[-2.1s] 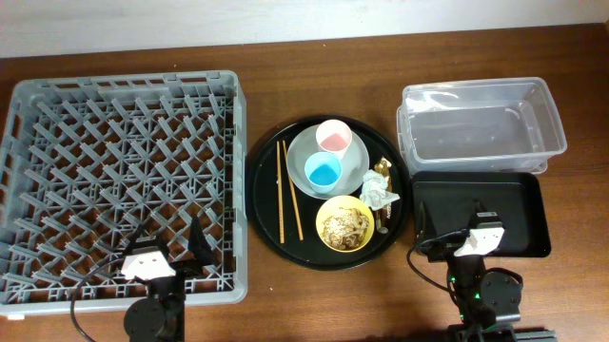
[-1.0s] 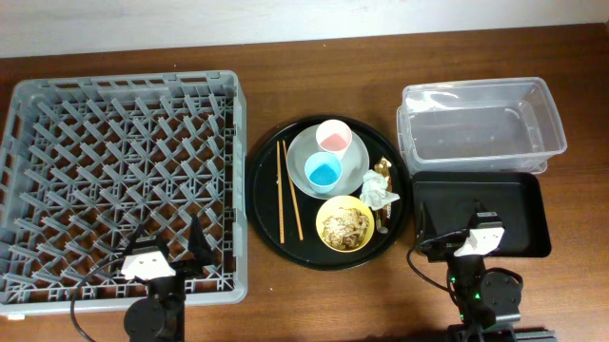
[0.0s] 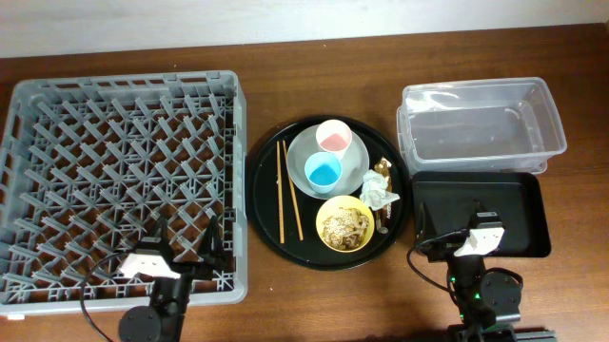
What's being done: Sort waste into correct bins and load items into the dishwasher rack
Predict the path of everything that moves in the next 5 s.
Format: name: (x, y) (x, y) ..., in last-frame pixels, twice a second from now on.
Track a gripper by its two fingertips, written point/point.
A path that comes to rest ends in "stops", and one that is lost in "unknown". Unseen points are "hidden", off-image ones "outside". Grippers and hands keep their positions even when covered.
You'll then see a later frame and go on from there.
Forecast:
wooden chopstick: (280, 192) (280, 192) (280, 192) (280, 192) (280, 192) (280, 192) (280, 192) (279, 189) (277, 186) (250, 165) (198, 164)
robot's left gripper: (166, 215)/(212, 216) (153, 176)/(208, 181) (203, 160)/(233, 154) (240, 171)/(261, 170) (273, 201)/(286, 202) (278, 205)/(284, 205) (276, 202)/(282, 202) (277, 201)/(283, 201) (280, 202)/(280, 202) (247, 164)/(247, 164) (186, 179)/(186, 179)

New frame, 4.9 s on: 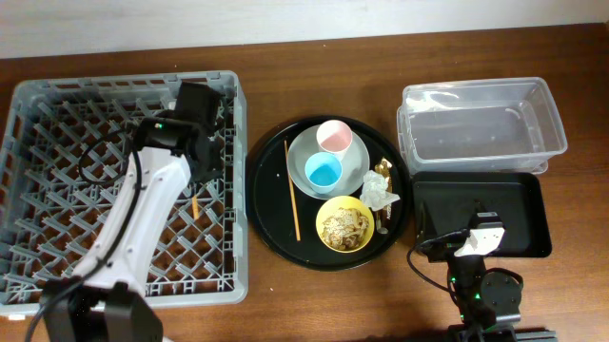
wooden chopstick: (197, 161) (202, 176) (206, 185) (210, 186) stops
wooden chopstick: (292, 190) (292, 190) (292, 190) (292, 190) (292, 190) (292, 190) (292, 190) (292, 190) (292, 190) (292, 190) (266, 181)
robot's left gripper: (189, 173)/(189, 173) (183, 185)/(190, 185) (186, 180)/(204, 178) (275, 185)/(298, 185) (296, 193)/(310, 194) (295, 202)/(302, 202) (292, 206)/(300, 206) (291, 203)/(299, 203) (290, 200)/(300, 200) (290, 204)/(299, 204) (289, 207)/(289, 207)

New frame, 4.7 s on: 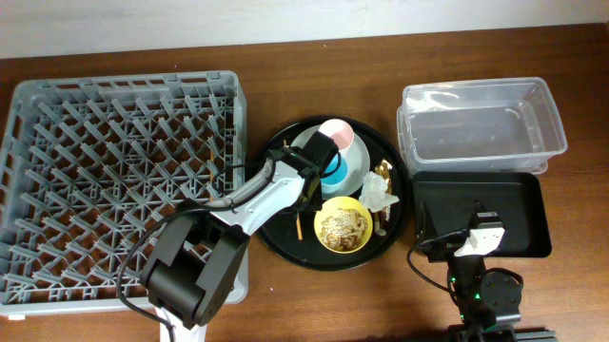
wooden chopstick: (293, 189) (243, 174) (193, 159) (192, 168) (197, 181) (202, 191) (201, 191) (200, 191) (202, 190) (205, 189) (208, 187)
robot's left gripper: (294, 206)/(295, 206) (278, 179)/(278, 179) (188, 172)/(188, 172) (179, 188)/(199, 186) (173, 145)/(178, 143) (186, 152)/(198, 149) (179, 158)/(189, 155) (184, 156)/(186, 156) (172, 138)/(172, 138) (184, 134)/(186, 134) (170, 134)/(202, 133)

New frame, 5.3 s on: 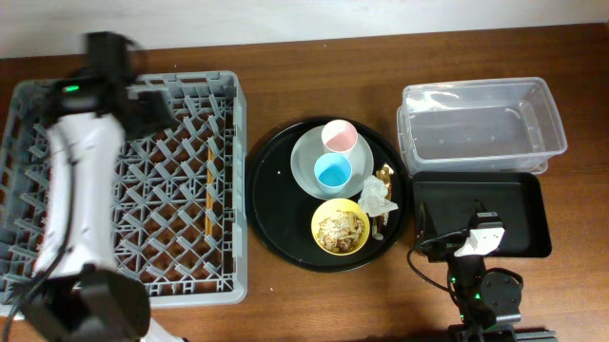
crumpled white napkin: (376, 198) (376, 198) (376, 198) (376, 198) (376, 198) (391, 183) (429, 146) (452, 144) hidden (454, 144) (454, 144)
robot's left gripper: (110, 139)/(161, 121) (72, 150)/(122, 123) stops
robot's right gripper: (424, 204)/(473, 201) (407, 209)/(452, 194) (467, 192)/(532, 188) (410, 178)/(438, 180) (366, 188)/(392, 193) (378, 203)/(380, 203) (450, 123)/(455, 124) (442, 117)/(491, 135) (397, 192)/(406, 194) (382, 208)/(403, 212) (379, 204)/(400, 208)

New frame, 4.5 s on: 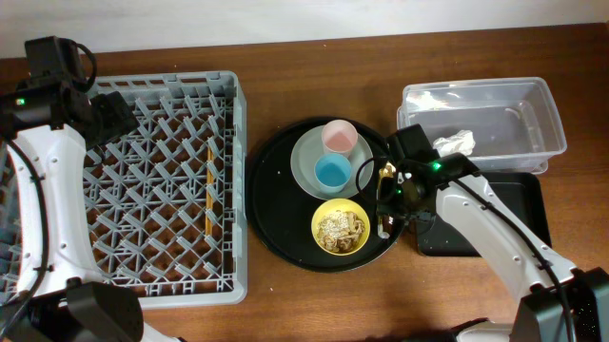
gold and brown wrapper: (385, 199) (385, 199) (386, 201) (405, 172) (435, 120) (445, 134) stops
robot's right gripper: (382, 207)/(404, 211) (379, 204)/(400, 208) (383, 211)/(391, 212) (388, 162)/(388, 162) (443, 111)/(449, 116) (419, 127)/(449, 145) (343, 210)/(361, 205) (318, 241)/(334, 232) (320, 250)/(335, 241) (321, 250)/(334, 241) (330, 245)/(345, 236)

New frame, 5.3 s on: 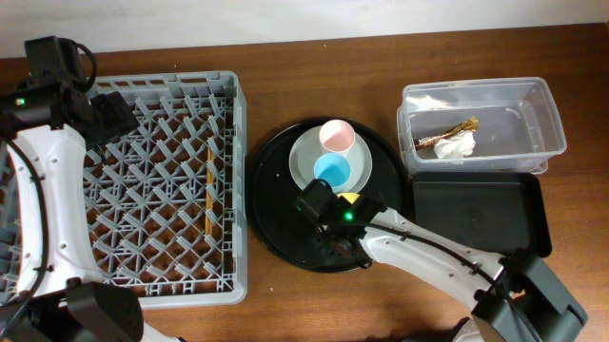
yellow bowl: (346, 220) (345, 222) (354, 205) (425, 200) (470, 194) (472, 191) (467, 193) (462, 198) (463, 187) (373, 229) (347, 237)
robot's right gripper: (326, 246)/(340, 236) (330, 244)/(332, 243) (335, 221)/(336, 221) (433, 181)/(434, 181) (471, 187)/(471, 187) (485, 180)/(485, 180) (485, 180)/(485, 180) (481, 185)/(481, 185) (456, 177)/(456, 177) (342, 233)/(342, 233) (305, 256)/(311, 253)

